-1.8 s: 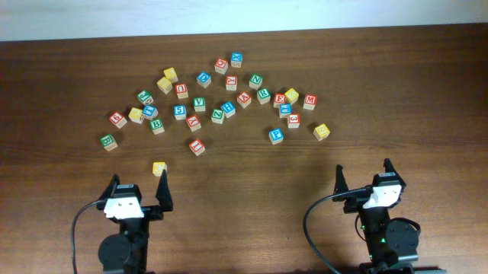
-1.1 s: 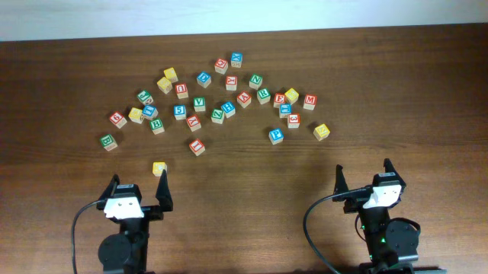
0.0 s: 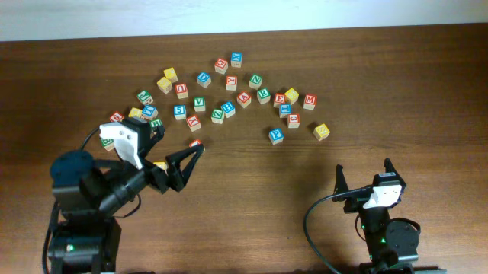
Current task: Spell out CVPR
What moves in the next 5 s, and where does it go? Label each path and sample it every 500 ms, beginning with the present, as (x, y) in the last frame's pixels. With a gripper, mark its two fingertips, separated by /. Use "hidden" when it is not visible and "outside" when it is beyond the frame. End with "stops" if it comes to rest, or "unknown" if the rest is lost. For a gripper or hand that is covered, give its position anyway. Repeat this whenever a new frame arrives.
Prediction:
yellow C block: (159, 169) (159, 169) (159, 169) (159, 169) (159, 169) (161, 170) (207, 174) (221, 186) stops
robot's left gripper: (163, 128)/(196, 144) (140, 165)/(174, 152) (147, 172)/(170, 167) (152, 173)/(170, 171) (156, 170)/(167, 169) (157, 171)/(166, 170) (195, 171)/(201, 170) (216, 190)/(226, 189) (204, 179)/(236, 179) (167, 132)/(207, 121) (164, 130)/(204, 119)

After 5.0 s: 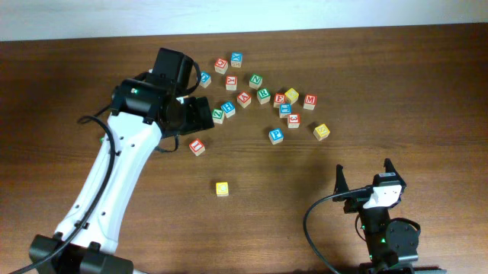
robot's left gripper: (164, 130)/(204, 119) (153, 114)/(192, 99) (129, 107)/(162, 86) (198, 118)/(233, 118) (191, 117)/(226, 114) (196, 93)/(233, 90) (122, 97)/(159, 84) (106, 106)/(141, 89) (145, 109)/(180, 99) (176, 118)/(210, 113) (142, 129)/(174, 113)

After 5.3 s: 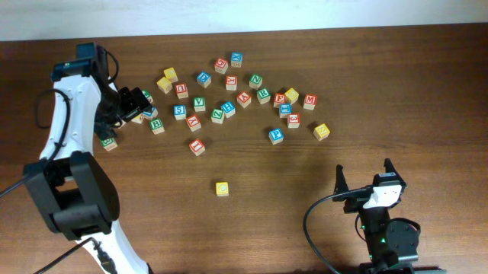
robot's left gripper: (119, 134)/(149, 113) (144, 125)/(175, 111) (122, 154)/(156, 133) (122, 150)/(155, 129) (121, 138)/(153, 118) (133, 130)/(167, 114) (172, 92)/(199, 88) (189, 94)/(209, 90) (189, 104)/(206, 101) (197, 103)/(206, 102) (197, 98)/(204, 97)
robot's right gripper: (340, 167)/(380, 163) (340, 167)/(380, 163) (328, 170)/(364, 161) (334, 205)/(363, 163) (291, 122)/(318, 108) (246, 119)/(277, 112) (369, 100)/(406, 114) (374, 100)/(411, 115) stops

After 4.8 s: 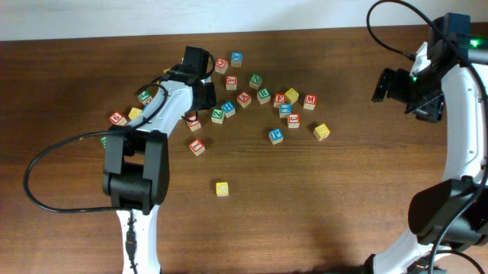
green V block: hidden (234, 158) hidden (241, 188) stops
robot's left gripper: (199, 101)/(205, 101) (233, 159)/(239, 159) (232, 183)/(241, 183) (237, 187)/(245, 186) (236, 187)/(244, 186) (234, 183)/(247, 182) (115, 141)/(151, 119) (112, 157)/(143, 133) (95, 156)/(124, 129) (95, 159)/(124, 131) (104, 154)/(132, 127)
robot's right gripper: (374, 100)/(411, 115) (374, 100)/(411, 115) (374, 100)/(411, 115) (374, 100)/(411, 115) (374, 100)/(411, 115) (374, 100)/(411, 115) (374, 100)/(411, 115) (374, 100)/(411, 115) (374, 100)/(411, 115) (375, 92)/(412, 107) (265, 116)/(297, 109)

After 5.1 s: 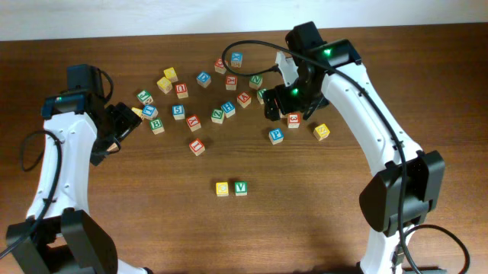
wooden R block: (263, 96) (263, 96) (263, 96) hidden hidden hidden hidden hidden hidden (258, 180) (258, 180)
robot's right gripper: (269, 114)/(302, 106) (258, 71)/(292, 67) (247, 95)/(267, 84) (257, 96)/(277, 91) (256, 97)/(269, 92) (257, 97)/(264, 94) (310, 106)/(321, 102) (268, 171)/(280, 170) (259, 166)/(267, 167) (263, 181)/(272, 183) (253, 171)/(253, 171)

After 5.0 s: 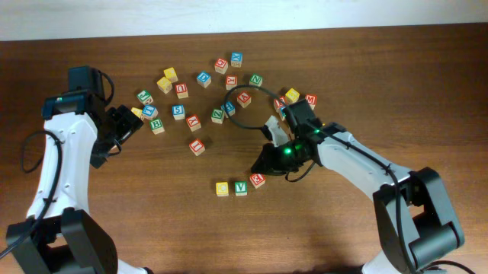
wooden R block: (258, 180) (256, 180) (255, 180) (253, 180) (253, 180) (253, 180) (250, 180) (250, 180) (249, 178) (249, 178) (268, 176)
robot's right gripper: (253, 171)/(253, 171) (255, 177)/(255, 177) (263, 175)/(263, 175) (249, 167)/(249, 167) (255, 179)/(255, 179) (253, 180)/(253, 180) (290, 173)/(290, 173) (250, 181)/(250, 181) (288, 177)/(288, 177) (246, 177)/(246, 177) (269, 176)/(269, 176)

